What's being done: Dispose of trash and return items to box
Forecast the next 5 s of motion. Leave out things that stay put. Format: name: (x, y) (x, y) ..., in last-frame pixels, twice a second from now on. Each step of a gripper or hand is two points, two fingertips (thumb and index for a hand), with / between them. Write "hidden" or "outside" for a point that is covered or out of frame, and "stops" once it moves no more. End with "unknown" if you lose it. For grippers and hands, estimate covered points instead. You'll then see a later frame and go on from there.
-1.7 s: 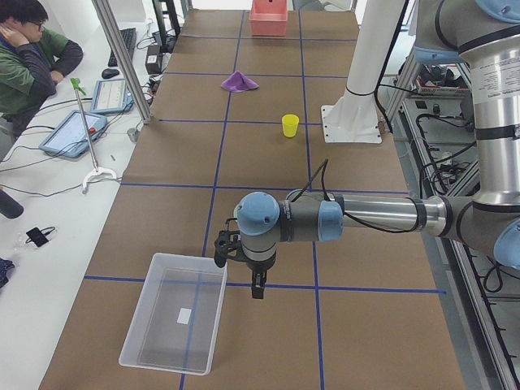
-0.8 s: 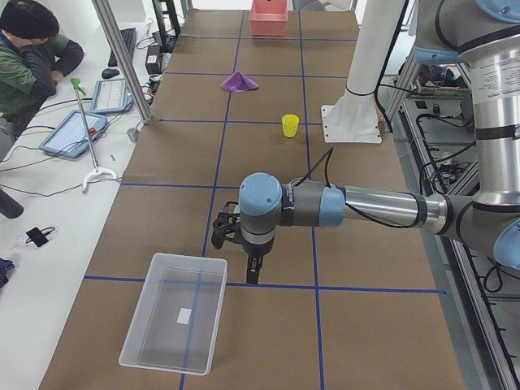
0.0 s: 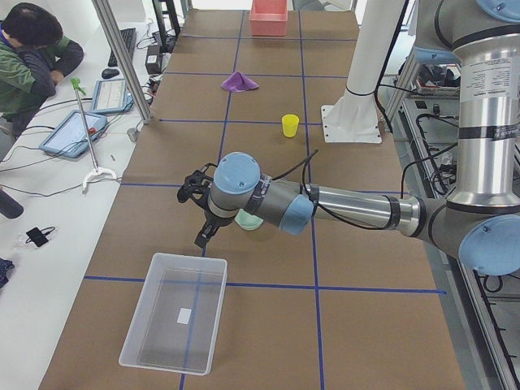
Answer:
pale green bowl: (249, 216) (249, 216) (249, 216) (249, 216) (241, 212) (233, 207) (216, 214) (195, 235) (191, 260) (186, 284) (186, 291)
left gripper: (199, 247)/(206, 238) (216, 243)/(221, 234) (233, 240)/(237, 230) (242, 241)/(246, 232) (236, 236)/(239, 229) (230, 231)/(232, 226) (210, 237)/(213, 234) (184, 259)/(187, 256) (177, 284)/(179, 280) (169, 308)/(172, 304) (175, 280)/(177, 274)
hand on the left: outside outside outside (18, 35)/(8, 30) (38, 43)/(27, 39) (58, 51)/(48, 49) (75, 58)/(71, 56) (82, 61)/(86, 59) (80, 60)/(79, 58) (79, 59)/(73, 58) (79, 59)/(71, 59)
hand on the right: (54, 75)/(55, 84) (54, 74)/(56, 83) (56, 73)/(57, 82) (61, 71)/(69, 75) (71, 55)/(74, 58) (80, 38)/(78, 41) (82, 43)/(75, 47) (79, 63)/(68, 70) (81, 60)/(72, 65) (83, 58)/(76, 61) (83, 58)/(77, 60)

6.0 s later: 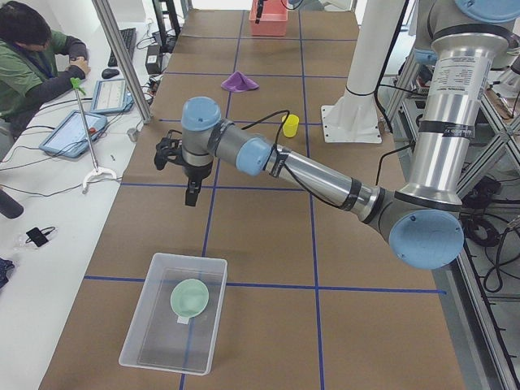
yellow cup: (290, 125) (290, 125) (290, 125) (290, 125) (290, 125) (283, 119) (273, 111) (242, 150) (209, 193) (189, 238) (191, 284)
left gripper: (190, 206)/(193, 195) (233, 166)/(234, 157) (270, 138)/(271, 131) (291, 135)/(293, 128) (294, 133)/(296, 127) (286, 124)/(287, 121) (276, 116)/(277, 113) (239, 154)/(241, 152) (200, 199)/(202, 196) (175, 247)/(177, 244) (173, 300)/(176, 296)
right gripper: (257, 24)/(258, 21) (257, 24)/(258, 21) (257, 24)/(258, 21) (257, 24)/(258, 21) (257, 24)/(258, 21) (256, 24)/(257, 21) (254, 24)/(255, 22) (250, 34)/(251, 31) (245, 45)/(246, 42) (243, 54)/(244, 50) (244, 60)/(245, 57)

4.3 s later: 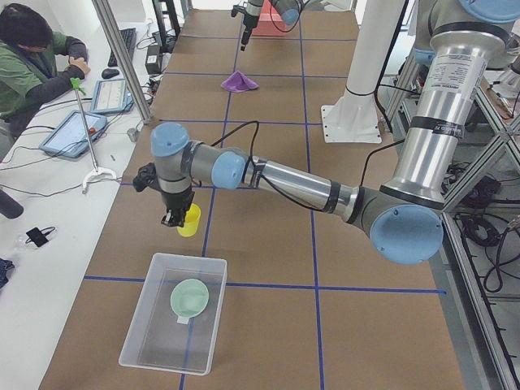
yellow cup: (188, 220) (190, 266) (192, 312) (192, 337) (191, 340) stops
left gripper: (175, 227)/(178, 223) (174, 279)/(177, 276) (172, 332)/(175, 328) (168, 346)/(172, 340) (162, 320)/(167, 311) (155, 295)/(162, 283) (191, 284)/(196, 272) (216, 278)/(219, 266) (218, 282)/(221, 271) (219, 284)/(222, 272) (230, 291)/(232, 279)
right gripper: (242, 51)/(243, 48) (244, 58)/(245, 54) (245, 64)/(246, 60) (247, 68)/(247, 64) (247, 69)/(248, 65) (248, 70)/(249, 66) (246, 76)/(247, 72) (243, 79)/(244, 76) (239, 77)/(240, 75) (238, 75)/(239, 73) (234, 69)/(235, 67)

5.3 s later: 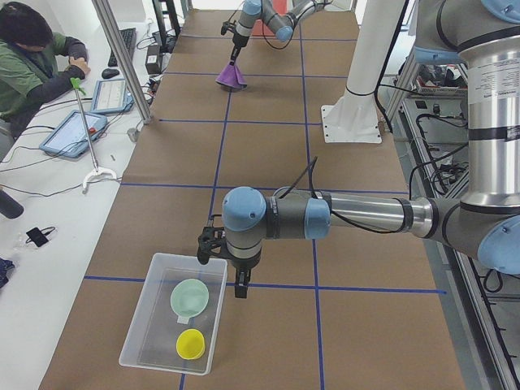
purple cloth: (232, 76) (240, 46) (249, 17) (256, 3) (260, 7) (262, 13) (262, 17) stops
left gripper: (240, 297)/(241, 286) (247, 297)/(248, 285) (254, 296)/(255, 284) (257, 294)/(258, 282) (254, 290)/(256, 279) stops
right gripper: (232, 64)/(232, 63) outside outside outside outside outside (258, 7)/(259, 4) outside outside outside outside

